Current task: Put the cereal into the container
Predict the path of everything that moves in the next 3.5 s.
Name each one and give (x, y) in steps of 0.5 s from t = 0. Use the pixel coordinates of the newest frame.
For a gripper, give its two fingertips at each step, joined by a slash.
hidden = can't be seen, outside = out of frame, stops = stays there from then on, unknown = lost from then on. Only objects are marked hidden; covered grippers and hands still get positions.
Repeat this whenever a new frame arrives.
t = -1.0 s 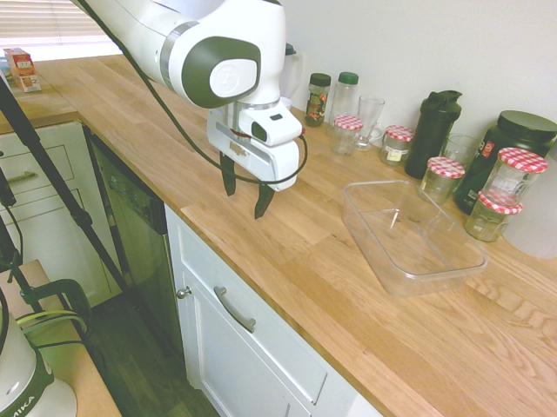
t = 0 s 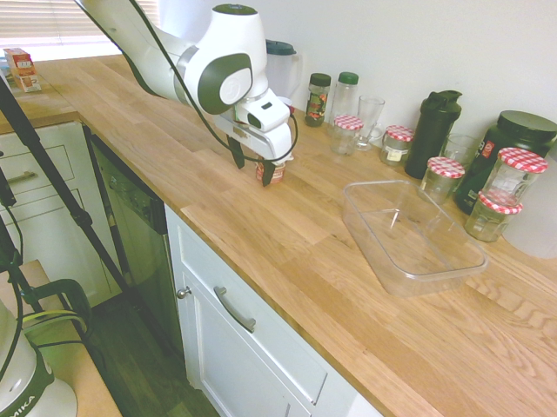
small red cereal cup: (272, 167) (273, 164) (274, 162) (290, 155) (337, 139) (401, 192) (415, 220) (404, 229)
gripper: (269, 181)/(245, 165) (288, 171)/(265, 156) (287, 167)/(264, 153) (288, 164)/(269, 154) (336, 139)/(316, 126) (418, 198)/(395, 180) (420, 236)/(398, 215) (409, 244)/(386, 225)

